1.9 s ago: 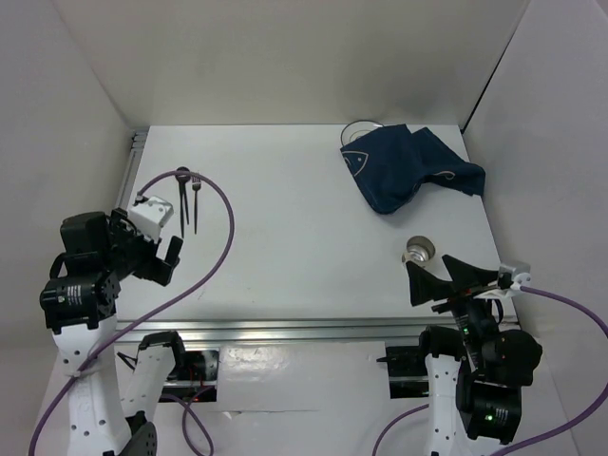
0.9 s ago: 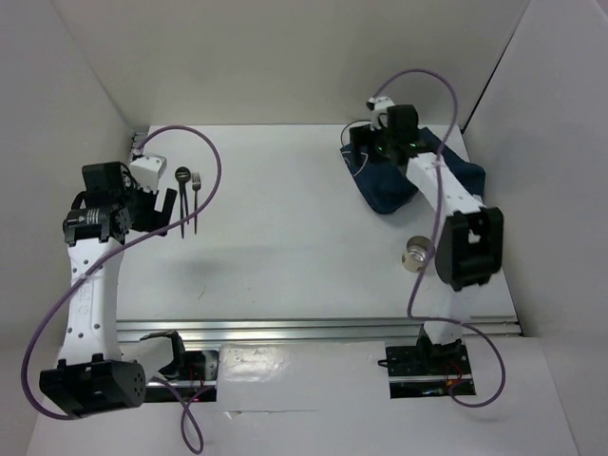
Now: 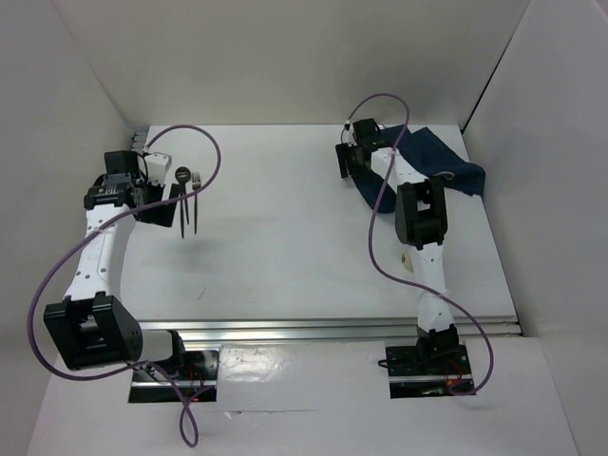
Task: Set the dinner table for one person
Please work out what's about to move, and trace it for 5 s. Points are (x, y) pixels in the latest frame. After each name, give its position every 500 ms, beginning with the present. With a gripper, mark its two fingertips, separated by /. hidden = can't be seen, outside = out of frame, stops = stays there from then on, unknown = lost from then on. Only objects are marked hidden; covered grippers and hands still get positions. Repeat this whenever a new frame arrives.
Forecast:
blue cloth placemat: (407, 167) (345, 181) (283, 195) (239, 228) (283, 250) (303, 258) (303, 255) (299, 251) stops
robot's left gripper: (137, 212)/(169, 219) (136, 205)/(169, 211) (128, 204)/(163, 206) (97, 179)/(138, 178) (166, 207)/(195, 218) (203, 221)/(224, 235) (218, 213)/(236, 228) (217, 203)/(235, 218) stops
robot's right gripper: (344, 176)/(362, 173) (353, 185)/(353, 185) (259, 150)/(259, 150) (265, 160)/(265, 160) (350, 200)/(356, 204) (356, 193)/(371, 197) (348, 223)/(348, 223) (349, 229)/(349, 229) (355, 218)/(355, 218) (357, 209)/(357, 209) (359, 213)/(359, 213)

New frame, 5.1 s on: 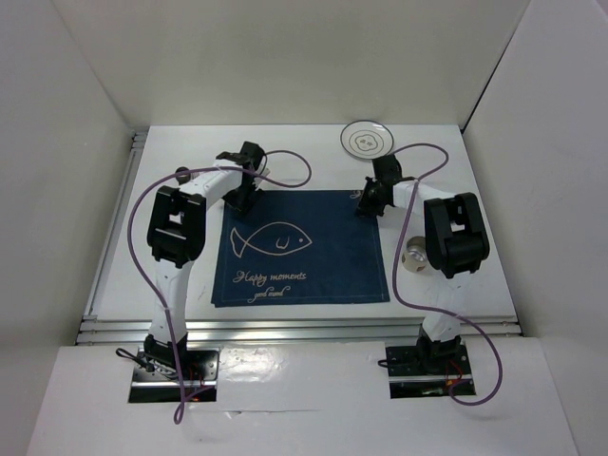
white plate: (367, 140) (367, 140) (367, 140) (367, 140) (367, 140) (363, 137) (338, 133) (296, 234) (297, 257) stops
robot's left gripper: (218, 202)/(236, 217) (215, 201)/(237, 217) (214, 199)/(238, 213) (185, 186)/(215, 198) (161, 191)/(192, 201) (158, 185)/(189, 194) (158, 190)/(190, 199) (156, 198)/(188, 206) (155, 198)/(188, 206) (168, 205)/(195, 213) (194, 190)/(207, 193)
robot's right gripper: (359, 213)/(359, 213) (365, 211)/(365, 211) (370, 175)/(389, 187) (379, 150)/(389, 166) (376, 150)/(378, 159) (375, 159)/(375, 159) (359, 141)/(359, 141) (322, 236)/(322, 236) (321, 256)/(321, 256) (325, 245)/(341, 249) (331, 217)/(344, 220)

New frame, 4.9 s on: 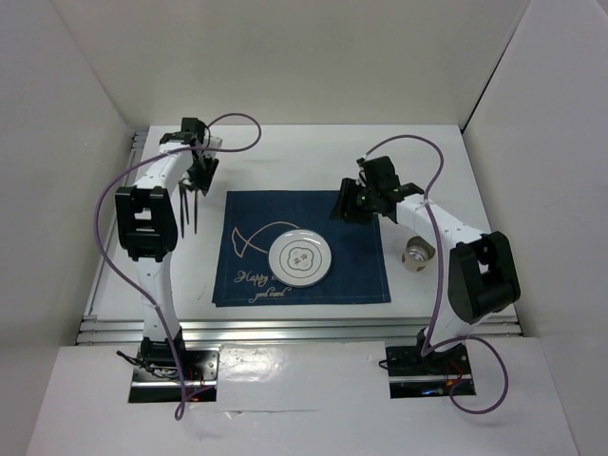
dark metal fork: (196, 201) (196, 201) (205, 204) (205, 196) (208, 194) (216, 204) (237, 243) (246, 258) stops
robot's left gripper: (193, 191)/(205, 194) (192, 199)/(205, 202) (206, 205)/(206, 205) (211, 208)/(211, 208) (209, 198)/(209, 198) (217, 204)/(217, 204) (242, 239)/(242, 239) (247, 254)/(247, 254) (239, 249)/(255, 248) (198, 182)/(214, 179) (178, 214)/(183, 214)
robot's right gripper: (331, 217)/(345, 221) (332, 220)/(344, 222) (334, 221)/(345, 223) (298, 222)/(308, 220) (230, 232)/(244, 226) (216, 231)/(227, 226) (262, 227)/(279, 224) (304, 234)/(323, 232) (309, 234)/(330, 233) (308, 235)/(327, 233) (304, 235)/(320, 233)

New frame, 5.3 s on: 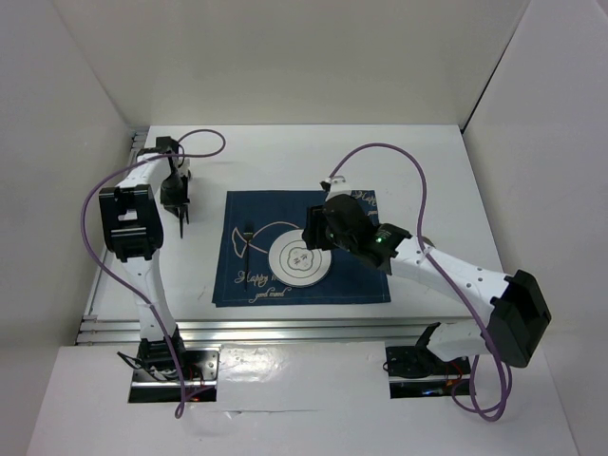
dark metal knife: (181, 206) (178, 212) (174, 204) (196, 191) (210, 193) (214, 195) (234, 196) (284, 209) (351, 245) (348, 251) (345, 253)
robot's left gripper: (179, 216)/(182, 216) (180, 215)/(180, 215) (173, 213)/(173, 213) (205, 202)/(205, 202) (216, 204)/(216, 204) (215, 205)/(215, 205) (217, 207)/(217, 207) (194, 192)/(198, 191) (185, 195)/(190, 193) stops
robot's right gripper: (304, 235)/(321, 232) (307, 233)/(324, 231) (292, 239)/(307, 235) (227, 231)/(244, 222) (210, 226)/(220, 223) (210, 223)/(213, 222) (213, 224)/(213, 224) (309, 216)/(310, 216) (348, 267)/(348, 268) (344, 261)/(345, 261) (341, 266)/(343, 269)

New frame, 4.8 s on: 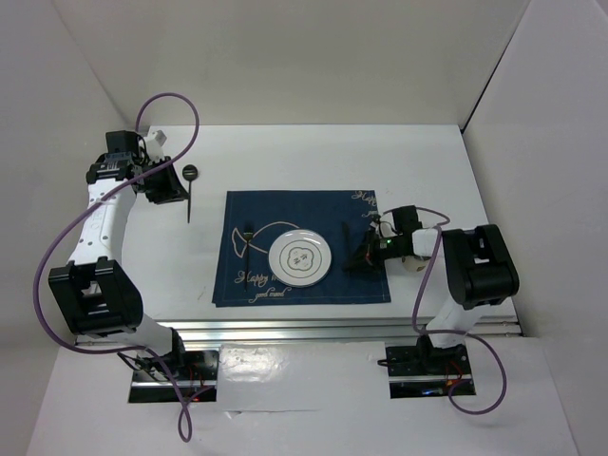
dark metal spoon: (189, 190) (189, 190) (189, 190) (189, 190) (189, 190) (192, 188) (187, 200) (211, 227) (213, 230) (211, 235) (208, 235)
robot's left gripper: (184, 197)/(188, 196) (184, 197)/(188, 196) (184, 197)/(188, 196) (182, 188)/(194, 188) (179, 197)/(197, 198) (191, 196)/(191, 196) (185, 200)/(185, 200) (202, 200)/(202, 200) (213, 230)/(216, 230) (211, 235)/(213, 235) (209, 237)/(209, 237)
robot's right gripper: (343, 267)/(344, 268) (340, 266)/(345, 272) (341, 270)/(348, 276) (345, 240)/(355, 244) (344, 242)/(354, 246) (344, 239)/(354, 242) (303, 256)/(313, 255) (222, 231)/(233, 231) (246, 233)/(260, 234) (260, 237)/(274, 238) (264, 237)/(279, 238)

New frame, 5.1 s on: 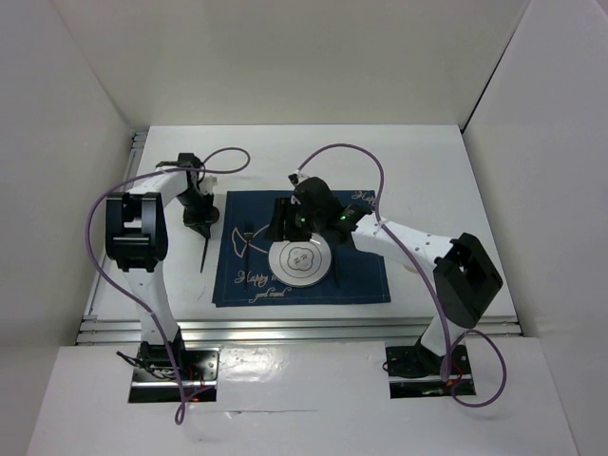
dark metal spoon: (208, 235) (197, 228) (196, 198) (208, 198) (254, 199) (329, 214) (358, 243) (354, 246) stops
robot's left gripper: (209, 237)/(209, 237) (199, 230)/(199, 230) (198, 198)/(198, 198) (212, 201)/(212, 201) (207, 197)/(214, 196) (191, 203)/(199, 202) stops
robot's right gripper: (265, 237)/(280, 237) (263, 242)/(278, 241) (214, 235)/(231, 230) (206, 236)/(210, 234) (240, 230)/(241, 230) (340, 257)/(340, 257) (351, 271)/(352, 272) (348, 266)/(348, 267) (348, 272)/(352, 277) (350, 275)/(358, 284) (341, 257)/(351, 262)

